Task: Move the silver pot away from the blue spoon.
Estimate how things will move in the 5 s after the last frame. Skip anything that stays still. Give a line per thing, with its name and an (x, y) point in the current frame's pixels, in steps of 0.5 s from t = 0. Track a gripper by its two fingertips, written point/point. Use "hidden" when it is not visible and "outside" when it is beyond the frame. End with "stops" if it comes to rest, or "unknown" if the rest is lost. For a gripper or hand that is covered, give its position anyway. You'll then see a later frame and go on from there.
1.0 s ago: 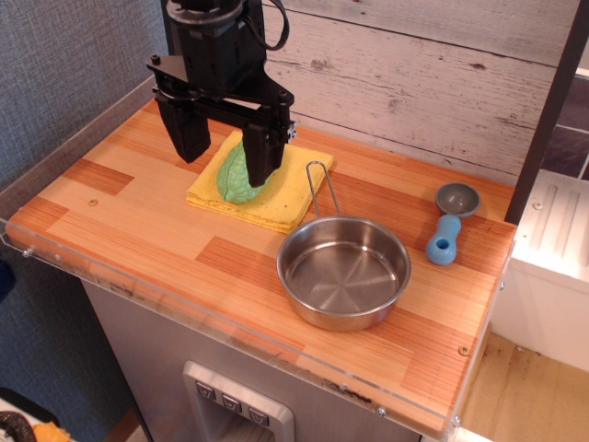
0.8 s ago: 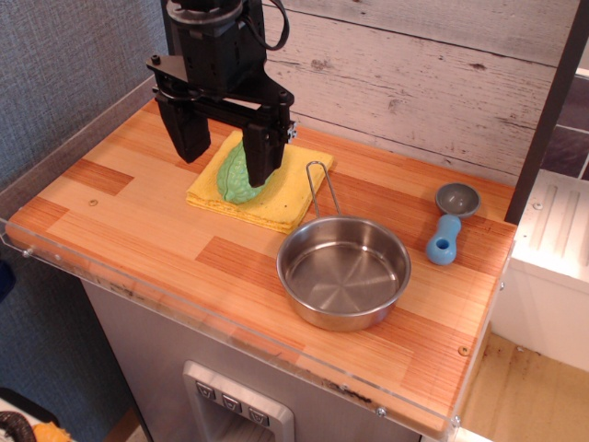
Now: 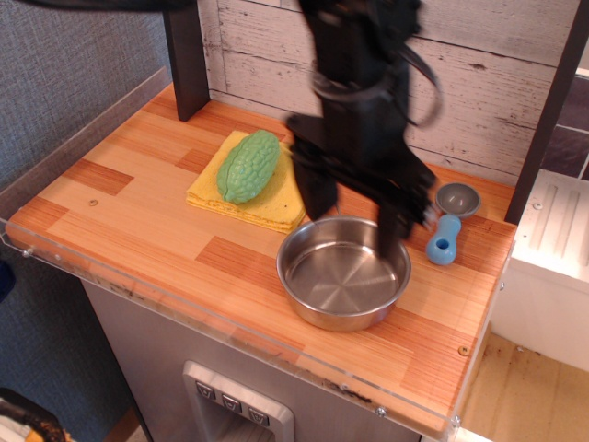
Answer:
silver pot: (343, 271) (343, 271) (343, 271) (347, 273) (353, 267) (340, 229) (182, 183) (88, 183) (78, 172) (134, 181) (113, 213)
black robot gripper: (318, 216)/(387, 255) (354, 263)/(418, 309) (374, 288)/(435, 337) (384, 303)/(417, 332) (387, 310)/(400, 321) (387, 255)/(400, 264) (237, 197)/(249, 203) (131, 186)/(143, 190) (120, 173)/(130, 178) (176, 188)/(187, 192) (156, 217)/(168, 221)

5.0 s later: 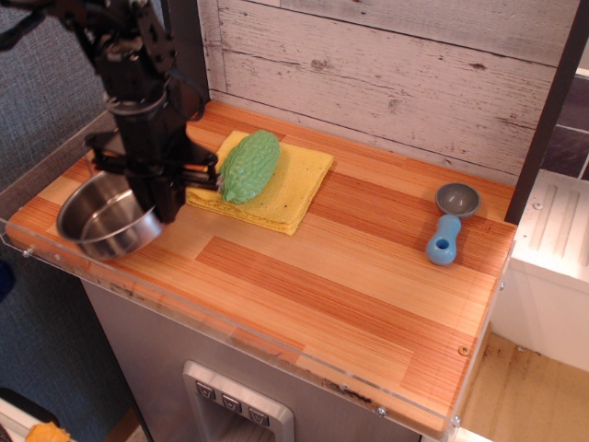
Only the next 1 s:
silver pot: (113, 213) (136, 224) (138, 227)
black robot gripper: (156, 217)/(168, 221) (163, 220)/(190, 226) (179, 173)/(242, 189)

